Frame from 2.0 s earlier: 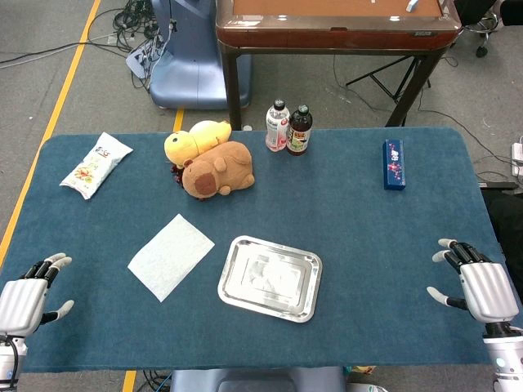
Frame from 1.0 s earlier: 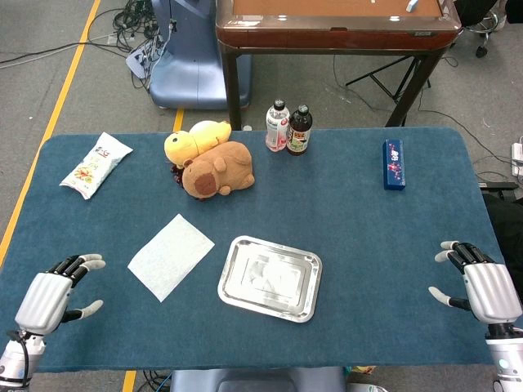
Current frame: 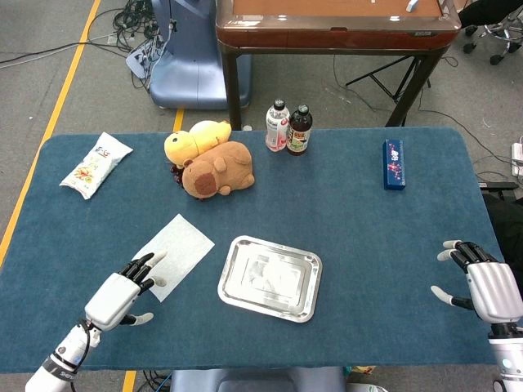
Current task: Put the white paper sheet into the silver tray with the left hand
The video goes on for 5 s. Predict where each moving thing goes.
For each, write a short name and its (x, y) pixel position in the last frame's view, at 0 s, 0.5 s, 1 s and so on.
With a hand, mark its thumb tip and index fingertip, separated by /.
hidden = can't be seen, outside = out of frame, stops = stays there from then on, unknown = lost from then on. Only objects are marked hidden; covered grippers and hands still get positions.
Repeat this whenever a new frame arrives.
left robot hand: (152, 315)/(164, 284) (160, 305)/(170, 281) (156, 302)/(163, 280) (150, 296)/(155, 276) (148, 291)/(153, 274) (144, 290)/(148, 277) (142, 292)/(147, 279) (143, 292)/(148, 279) (146, 291)/(151, 277) stops

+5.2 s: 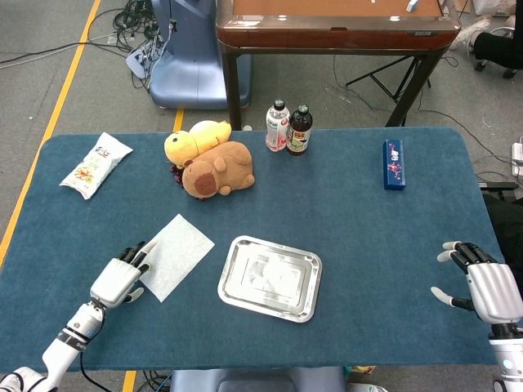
white paper sheet: (171, 256) (171, 256) (172, 256) (173, 255) (174, 254) (174, 253) (181, 254) (202, 267) (220, 283) (233, 292) (246, 285)
left robot hand: (142, 289)/(149, 275) (147, 288)/(153, 274) (149, 287)/(154, 274) (150, 285)/(154, 275) (149, 283)/(152, 276) (149, 281)/(150, 277) (150, 278)/(151, 274) (165, 282)/(166, 278) (182, 288)/(184, 284) (197, 290)/(198, 286) (211, 285)/(213, 282)

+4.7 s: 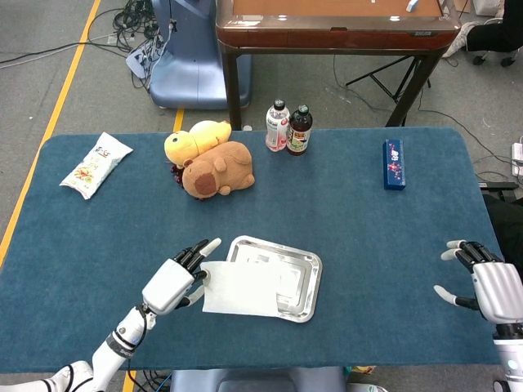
white paper sheet: (239, 288) (251, 283) (257, 281) (264, 280) (271, 280) stops
left robot hand: (204, 287)/(206, 283) (217, 283)/(219, 280) (223, 280)/(224, 277) (229, 278)/(232, 275) (234, 277)/(237, 273) (235, 274)/(242, 267) (235, 273)/(249, 257) (234, 273)/(253, 248) (233, 271)/(254, 238) (229, 270)/(250, 233) (217, 271)/(236, 231)

